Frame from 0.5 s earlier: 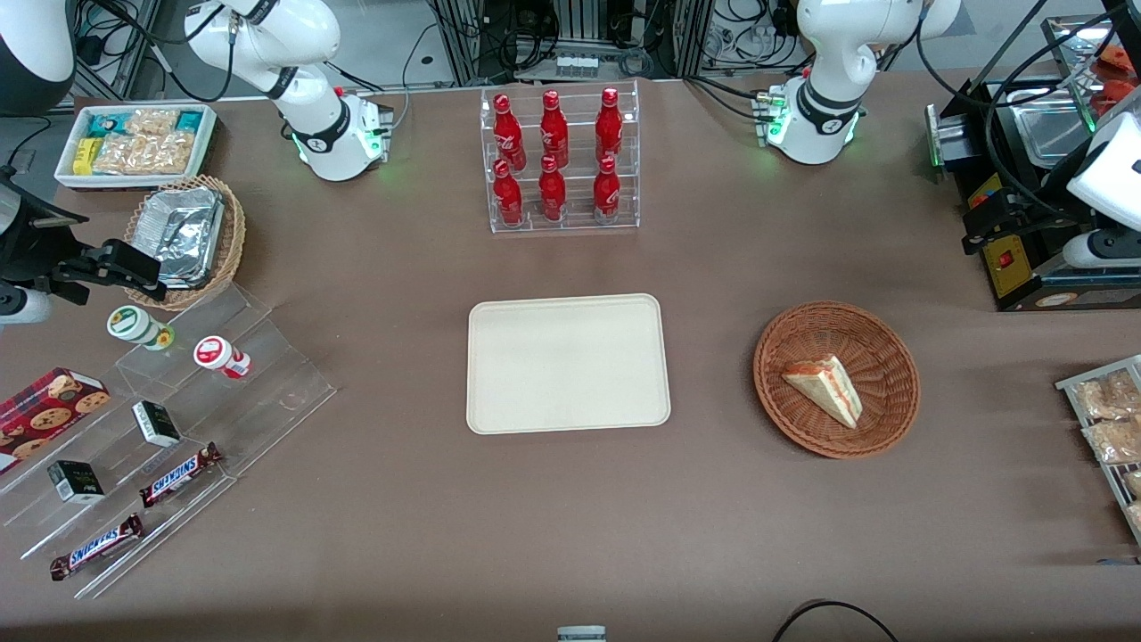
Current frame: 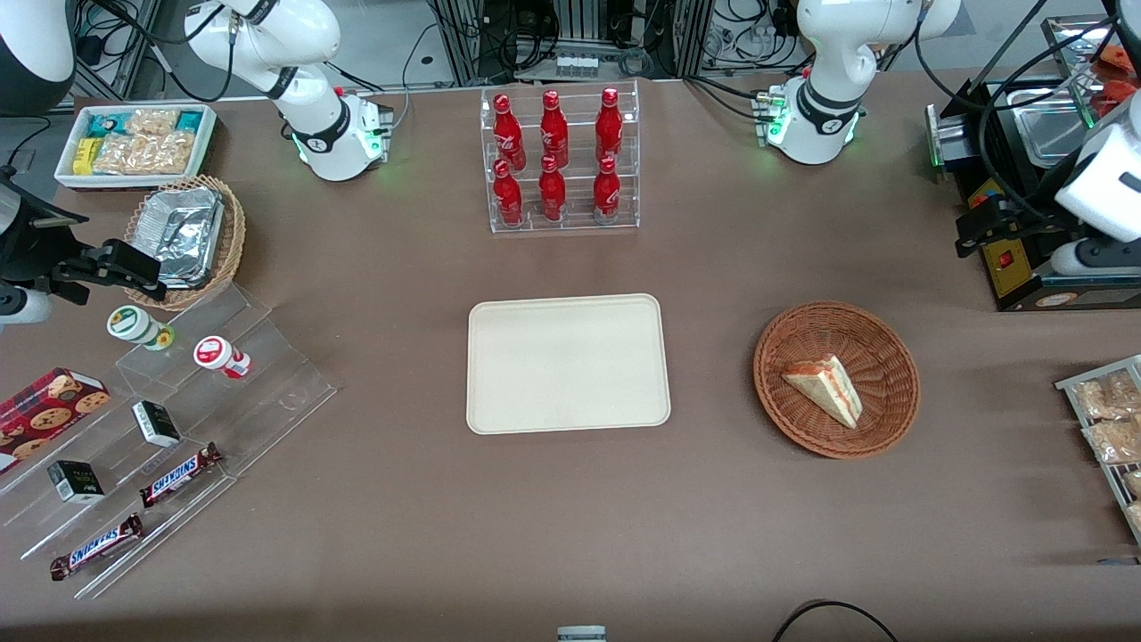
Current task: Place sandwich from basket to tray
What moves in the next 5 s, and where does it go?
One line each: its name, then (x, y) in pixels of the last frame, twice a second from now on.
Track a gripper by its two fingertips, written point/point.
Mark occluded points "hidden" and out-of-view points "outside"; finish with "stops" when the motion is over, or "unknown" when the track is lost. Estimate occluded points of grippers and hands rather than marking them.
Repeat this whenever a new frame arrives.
triangular sandwich: (825, 389) (825, 389) (825, 389) (825, 389) (825, 389) (825, 389) (825, 389) (827, 393) (791, 386) (748, 376) (680, 368)
gripper: (960, 251)/(1036, 248) (905, 301)/(970, 293) (855, 341)/(902, 314) (838, 361)/(873, 327) (825, 373)/(857, 340) (810, 379)/(842, 347) (805, 386)/(836, 354) (811, 392)/(831, 371) (829, 375)/(840, 365) (783, 359)/(795, 351) (658, 333)/(671, 329)

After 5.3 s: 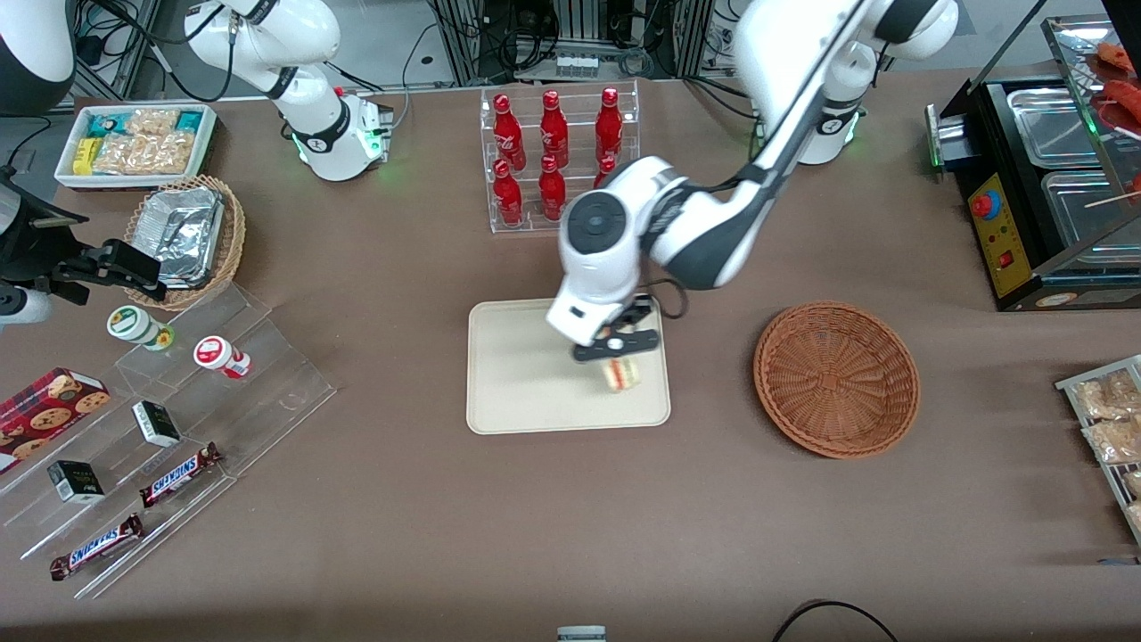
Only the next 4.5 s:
triangular sandwich: (617, 362) (579, 364) (568, 361) stops
gripper: (606, 333)/(619, 330) (570, 341)/(582, 340) (558, 337)/(568, 338) (548, 341)/(574, 342) (532, 343)/(580, 340) (574, 343)/(628, 329) (692, 343)/(750, 320) (807, 316)/(871, 299) (892, 285)/(961, 278) (951, 254)/(1023, 251)

